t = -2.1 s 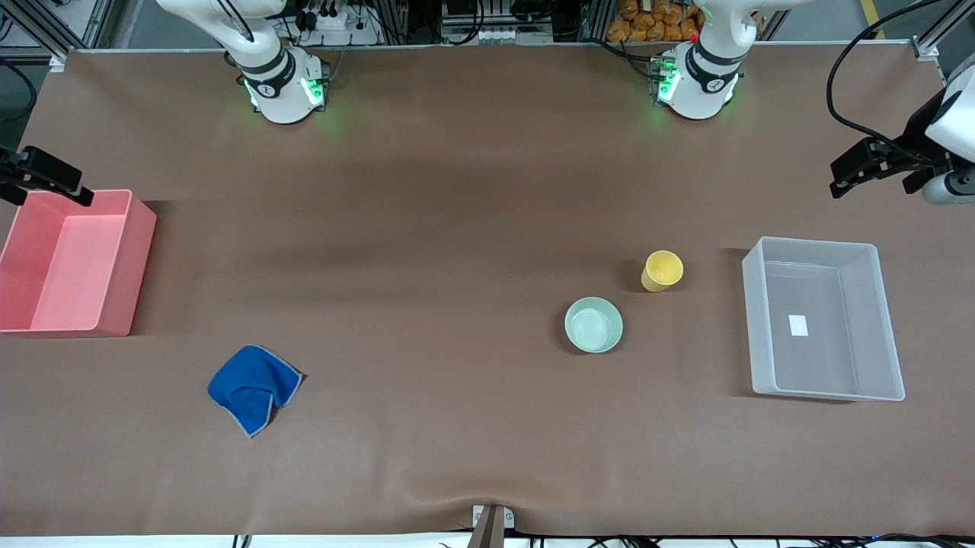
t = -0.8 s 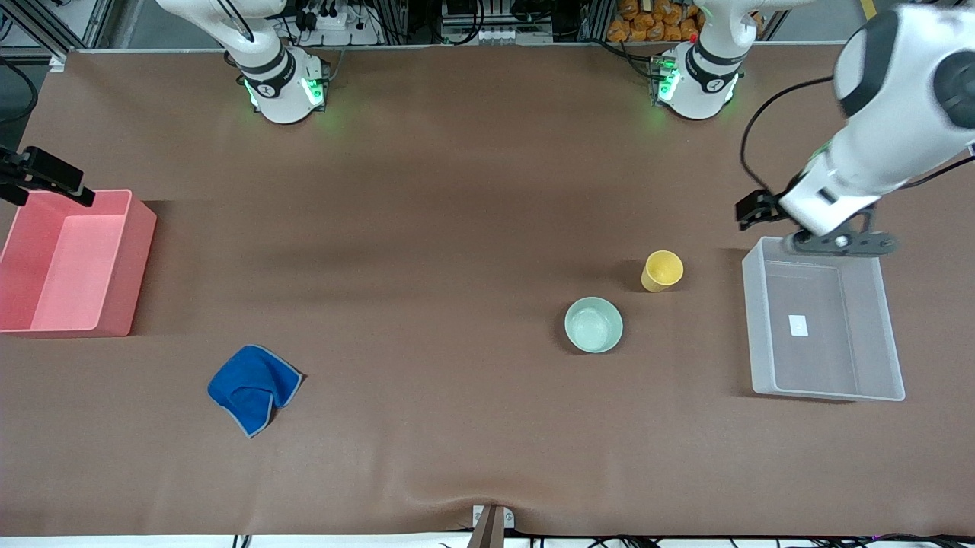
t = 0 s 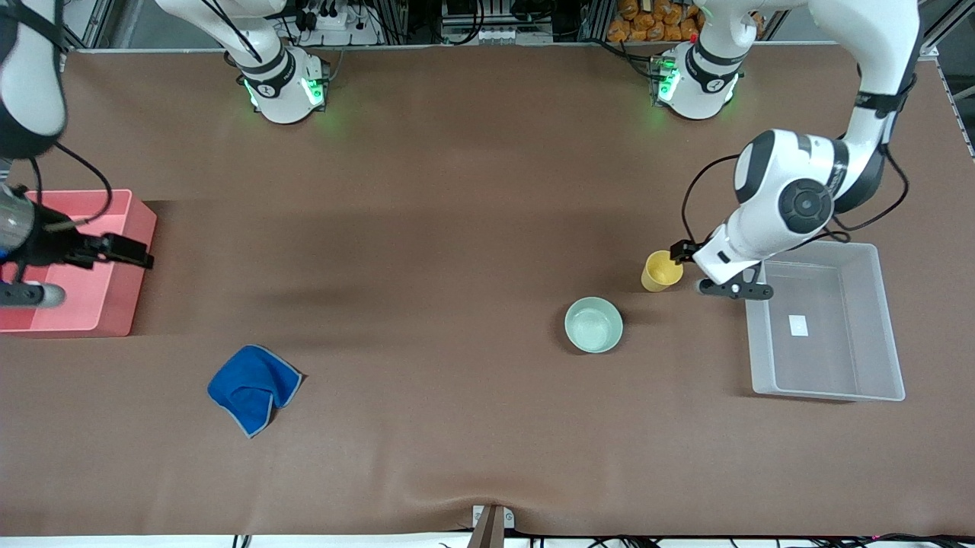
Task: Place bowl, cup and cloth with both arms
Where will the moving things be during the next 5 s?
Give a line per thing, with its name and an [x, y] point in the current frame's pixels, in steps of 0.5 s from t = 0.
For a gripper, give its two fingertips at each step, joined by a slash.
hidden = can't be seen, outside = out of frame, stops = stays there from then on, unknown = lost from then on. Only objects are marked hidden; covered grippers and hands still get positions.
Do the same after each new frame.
yellow cup: [661, 271] [661, 271] [663, 272] [736, 271] [808, 270] [817, 275] [803, 274] [804, 282] [804, 283] hidden hidden
blue cloth: [253, 387] [253, 387] [253, 387] [253, 387] [253, 387] [253, 387] [253, 387] [258, 388] [265, 393] [249, 388] [203, 365]
robot's left gripper: [678, 261]/[718, 265] [670, 265]/[683, 267] [677, 272]/[678, 272] [765, 265]/[767, 266] [848, 266]/[849, 267] [841, 280]/[842, 280] [825, 279]/[826, 280] [825, 283]/[838, 288] [860, 282]/[910, 302] [766, 285]/[817, 294] [662, 315]/[703, 316]
robot's right gripper: [96, 264]/[150, 263] [143, 324]/[191, 321] [199, 362]/[243, 356] [205, 389]/[247, 365] [209, 410]/[245, 375] [218, 410]/[252, 376] [230, 409]/[261, 374] [239, 409]/[262, 383] [251, 399]/[253, 396] [243, 411]/[245, 409] [185, 377]/[188, 374]

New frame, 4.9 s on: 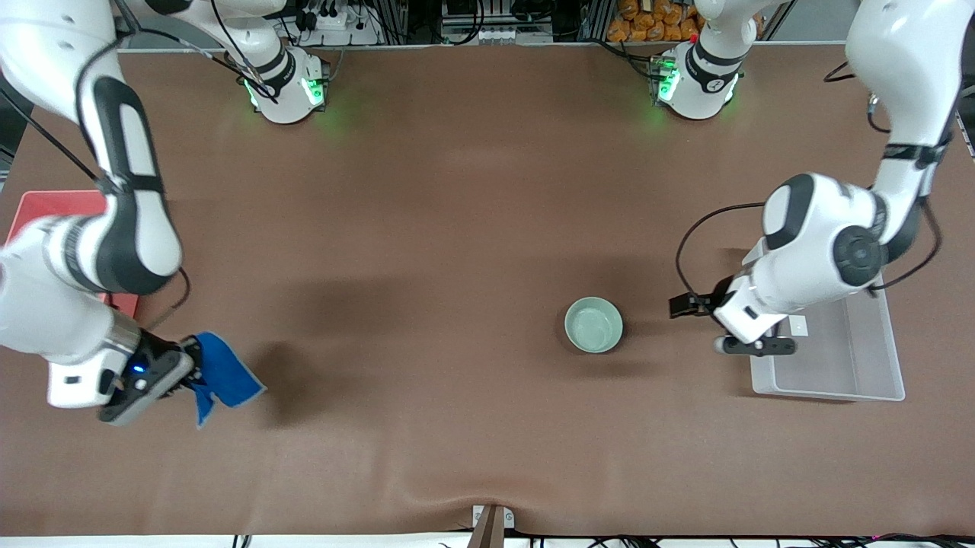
mint green bowl: [594, 324] [594, 324] [596, 325] [624, 335] [698, 344] [812, 330] [840, 327] [827, 335] [820, 346] stops
blue cloth: [218, 374] [133, 317] [56, 273] [21, 252] [12, 235] [31, 234] [53, 243] [64, 248] [82, 254] [88, 266] [88, 266]
robot's left gripper: [673, 314]/[715, 315] [614, 313]/[653, 311] [612, 315]/[631, 314] [633, 325]/[634, 325] [721, 342]/[723, 341] [844, 334]/[845, 334] [874, 331]/[876, 331] [856, 340]/[857, 340] [844, 342]/[869, 346] [863, 330]/[916, 339] [880, 294]/[943, 298]
robot's right gripper: [198, 385]/[200, 383] [102, 330]/[105, 328] [16, 282]/[20, 280] outside outside [3, 243]/[6, 241] [27, 250]/[29, 249] [38, 255]/[41, 254] [63, 260]/[66, 259] [33, 275]/[68, 263] [44, 273]/[94, 263]

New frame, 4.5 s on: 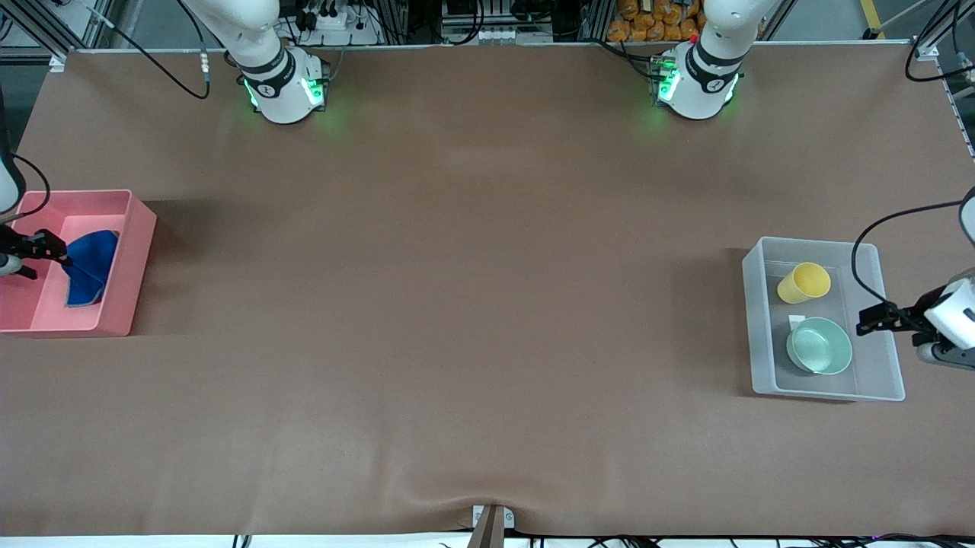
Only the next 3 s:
robot's left gripper: [862, 332]/[914, 341] [881, 296]/[944, 300] [885, 265]/[957, 267] [860, 247]/[924, 247] [849, 220]/[915, 217] [845, 195]/[911, 189] [837, 189]/[901, 181]
robot's right gripper: [36, 274]/[69, 263] [41, 275]/[91, 265] [79, 220]/[130, 221] [65, 175]/[121, 181] [37, 168]/[98, 172] [19, 169]/[82, 173] [7, 165]/[70, 170]

